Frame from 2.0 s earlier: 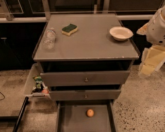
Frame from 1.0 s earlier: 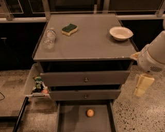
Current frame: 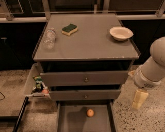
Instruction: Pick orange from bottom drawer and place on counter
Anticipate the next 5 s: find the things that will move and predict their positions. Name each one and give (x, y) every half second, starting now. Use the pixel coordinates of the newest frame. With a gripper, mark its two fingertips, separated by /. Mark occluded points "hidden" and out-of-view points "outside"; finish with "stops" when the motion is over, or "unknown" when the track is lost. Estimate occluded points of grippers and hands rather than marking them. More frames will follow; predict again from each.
two-fingered robot gripper: (128, 73)/(135, 109) (125, 80)/(129, 112) (122, 86)/(124, 115) (119, 92)/(120, 118) (117, 94)/(119, 120) (115, 98)/(116, 122) (114, 102)/(113, 124) (113, 103)/(112, 125) (112, 104)/(110, 127) (107, 106)/(105, 129) (105, 106)/(103, 129)

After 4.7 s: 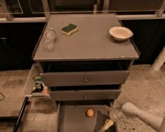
two-fingered robot gripper: (106, 106)/(104, 129) (104, 106)/(102, 128) (101, 106)/(99, 127) (96, 105)/(95, 126) (93, 104)/(93, 124) (91, 104)/(91, 123) (90, 106)/(89, 122) (89, 109)/(88, 118) (89, 109)/(89, 118) (90, 109)/(90, 118) (91, 109)/(92, 118)

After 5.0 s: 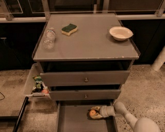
orange: (93, 113) (96, 112) (99, 109) (101, 108) (100, 108) (102, 104) (104, 99) (105, 97) (106, 98) (103, 93) (98, 83)
two-fingered robot gripper: (91, 109)/(92, 118) (94, 106)/(95, 116) (97, 104)/(98, 114) (98, 103)/(99, 112) (98, 103)/(99, 113) (99, 99)/(101, 110) (101, 93)/(103, 105) (102, 91)/(104, 103) (103, 92)/(105, 104) (99, 87)/(102, 100) (93, 77)/(97, 90)

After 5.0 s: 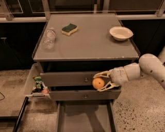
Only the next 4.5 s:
orange: (98, 83) (99, 72) (104, 60) (101, 55) (93, 44) (87, 37) (92, 38) (94, 42) stops
two-fingered robot gripper: (93, 77)/(97, 90) (94, 65)/(98, 79) (100, 52)/(102, 67) (97, 47)/(99, 61) (88, 36)/(91, 50) (83, 29)/(85, 42) (89, 31)/(88, 43) (92, 35)/(90, 46) stops

